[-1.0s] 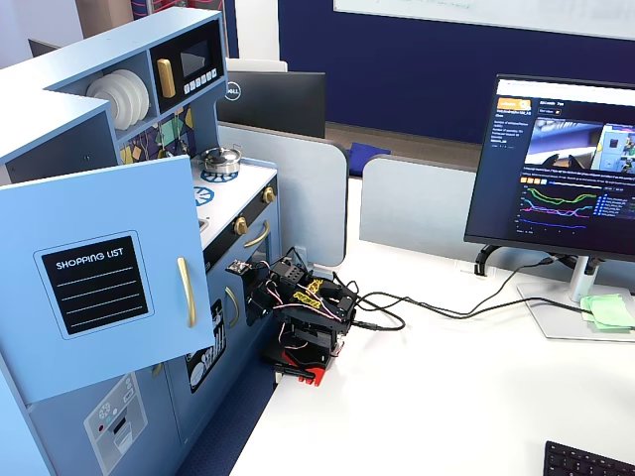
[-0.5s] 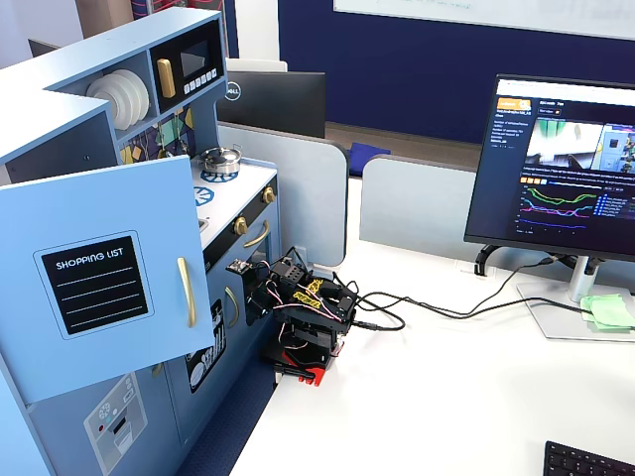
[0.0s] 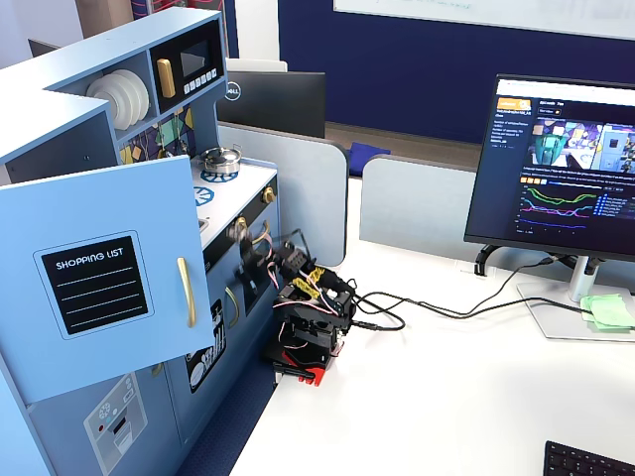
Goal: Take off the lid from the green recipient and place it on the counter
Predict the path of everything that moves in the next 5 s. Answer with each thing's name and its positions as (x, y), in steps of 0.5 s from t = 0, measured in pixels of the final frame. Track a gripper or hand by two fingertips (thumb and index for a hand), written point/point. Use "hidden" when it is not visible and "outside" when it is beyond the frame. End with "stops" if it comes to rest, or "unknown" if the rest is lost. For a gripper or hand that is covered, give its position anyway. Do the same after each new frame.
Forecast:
green lid: hidden hidden hidden hidden hidden hidden (189, 178) (192, 183) (198, 190) (204, 197) (206, 200)
black robot gripper: (245, 296)/(240, 291) (194, 218)/(202, 203) (181, 206)/(185, 190) (173, 202)/(177, 187) (169, 201)/(171, 190) (171, 198)/(173, 190) (184, 188)/(186, 180) (193, 189)/(195, 180) (200, 197)/(202, 189) (207, 204)/(209, 197) (210, 208)/(214, 197)
human hand: outside outside outside outside (630, 427)/(629, 370) outside outside outside outside (626, 426)/(606, 384) (625, 431)/(615, 384)

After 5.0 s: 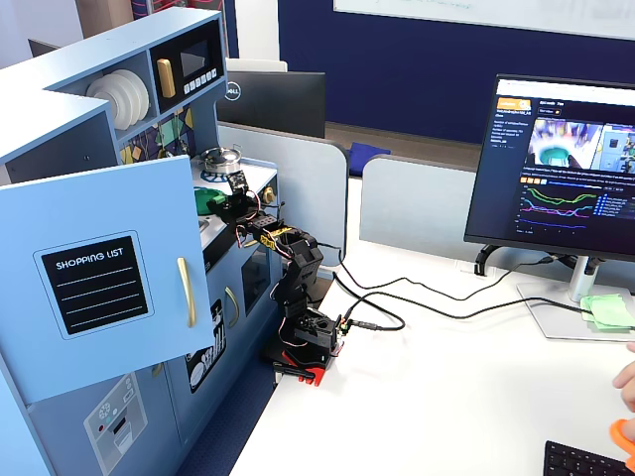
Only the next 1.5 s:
black robot gripper: (210, 208)/(214, 197) (209, 218)/(215, 207) (235, 304)/(232, 298) (242, 324)/(240, 320)

